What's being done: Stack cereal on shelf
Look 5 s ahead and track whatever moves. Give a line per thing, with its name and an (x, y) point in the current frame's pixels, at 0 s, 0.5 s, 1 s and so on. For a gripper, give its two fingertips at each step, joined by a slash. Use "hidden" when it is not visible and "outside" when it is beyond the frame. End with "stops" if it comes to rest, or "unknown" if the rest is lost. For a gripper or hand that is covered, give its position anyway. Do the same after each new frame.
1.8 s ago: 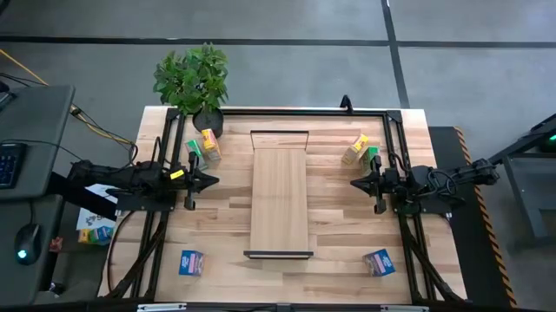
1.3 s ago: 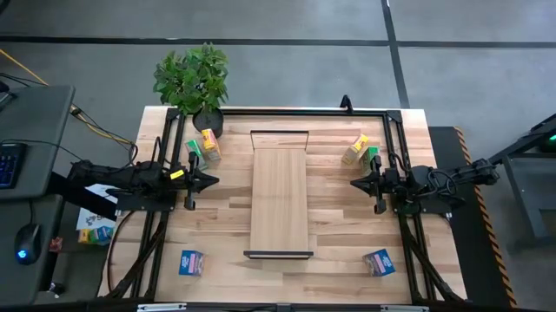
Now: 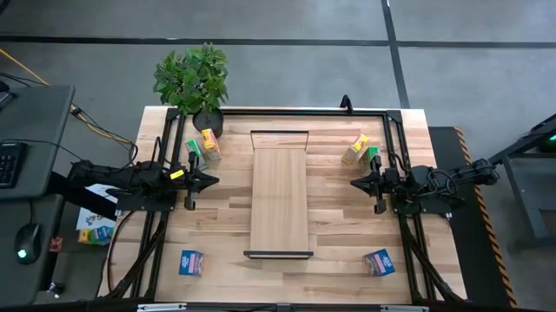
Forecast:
robot's right gripper: (350, 182)/(350, 182) (350, 182)/(350, 182) (350, 182)/(350, 182) (350, 182)/(350, 182) (350, 182)/(350, 182) (379, 148)/(379, 148) (362, 129)/(371, 124) (368, 147)/(385, 143) (364, 158)/(382, 155) (365, 159)/(382, 157) (371, 165)/(378, 164)

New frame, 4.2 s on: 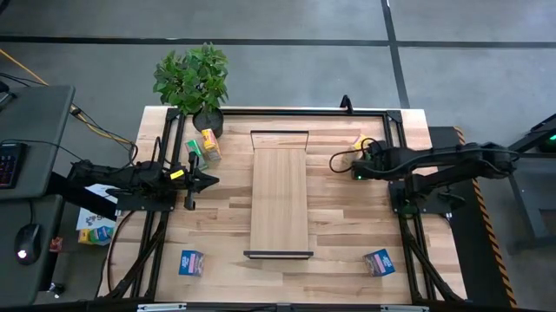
green cereal box: hidden hidden (366, 187) (318, 179) (298, 170) hidden hidden hidden hidden hidden hidden
robot's right gripper: (364, 162)/(381, 160) (366, 159)/(380, 157) (369, 175)/(376, 173) (310, 177)/(314, 172) (299, 161)/(306, 156) (295, 157)/(302, 154) (295, 160)/(302, 156) (295, 156)/(303, 153) (294, 155)/(304, 151) (290, 154)/(304, 150) (296, 161)/(310, 156)

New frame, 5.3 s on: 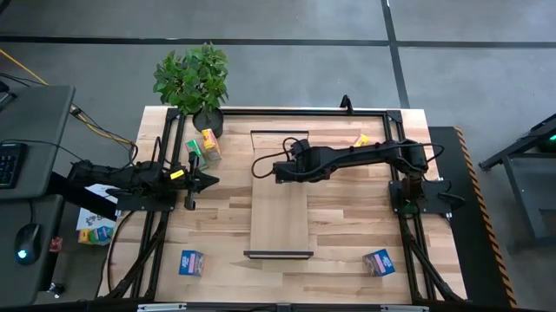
robot's left gripper: (219, 180)/(219, 180) (219, 180)/(219, 180) (219, 180)/(219, 180) (219, 180)/(219, 181) (219, 180)/(219, 181) (219, 180)/(219, 181) (208, 160)/(208, 161) (215, 146)/(220, 157) (196, 130)/(208, 137) (188, 141)/(202, 144) (181, 141)/(196, 141)
robot's right gripper: (297, 163)/(311, 158) (293, 168)/(307, 163) (301, 174)/(313, 167) (333, 195)/(340, 181) (343, 185)/(349, 174) (345, 154)/(349, 139) (337, 158)/(341, 143) stops

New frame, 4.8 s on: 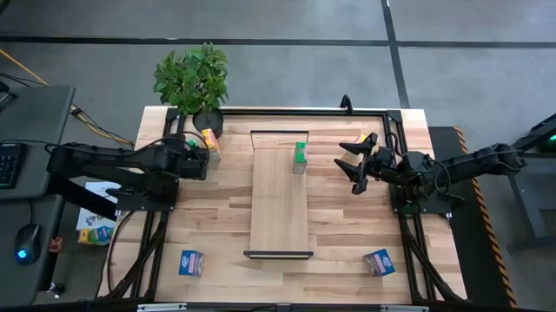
green cereal box: (196, 154) (197, 155) (197, 155) (198, 155) (199, 154) (200, 154) (200, 154) (200, 154) (200, 154) (233, 185) (252, 169)
robot's left gripper: (178, 142)/(193, 144) (183, 141)/(198, 141) (186, 146)/(200, 145) (189, 147)/(203, 146) (189, 149)/(203, 150) (190, 151)/(204, 152) (190, 152)/(204, 153) (192, 153)/(202, 154) (187, 155)/(196, 156) (209, 176)/(216, 182) (254, 162)/(260, 169)

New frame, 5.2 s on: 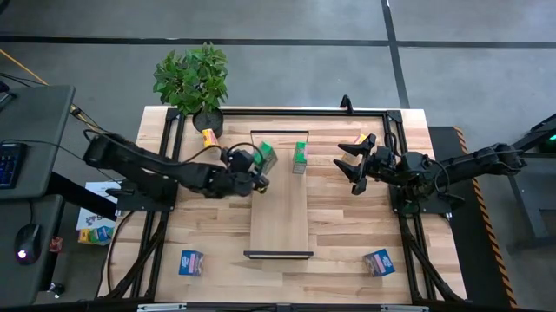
green cereal box: (264, 159) (276, 163) (279, 162) stops
robot's left gripper: (257, 155)/(264, 160) (271, 160)/(278, 165) (271, 158)/(278, 163) (272, 157)/(278, 163) (272, 156)/(279, 162) (270, 154)/(280, 162) (271, 152)/(280, 163) (250, 156)/(257, 163) (262, 154)/(262, 155) (266, 163)/(266, 163) (271, 169)/(271, 169)

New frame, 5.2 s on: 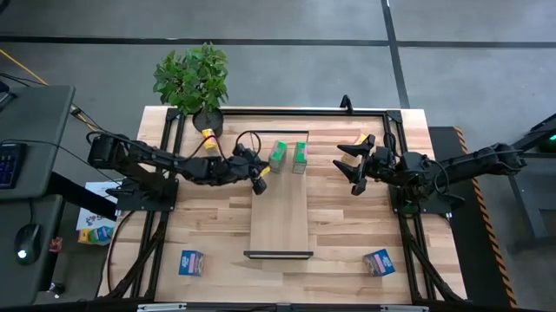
robot's left gripper: (268, 163)/(268, 163) (269, 165)/(269, 165) (264, 152)/(264, 152) (270, 159)/(270, 159) (270, 160)/(270, 160) (252, 160)/(252, 160) (244, 158)/(244, 158) (245, 162)/(245, 162) stops
robot's right gripper: (333, 160)/(337, 147) (333, 160)/(337, 147) (333, 160)/(337, 147) (333, 160)/(337, 147) (333, 160)/(337, 147) (333, 161)/(337, 147) (323, 141)/(331, 130) (357, 134)/(371, 132) (359, 139)/(371, 144) stops

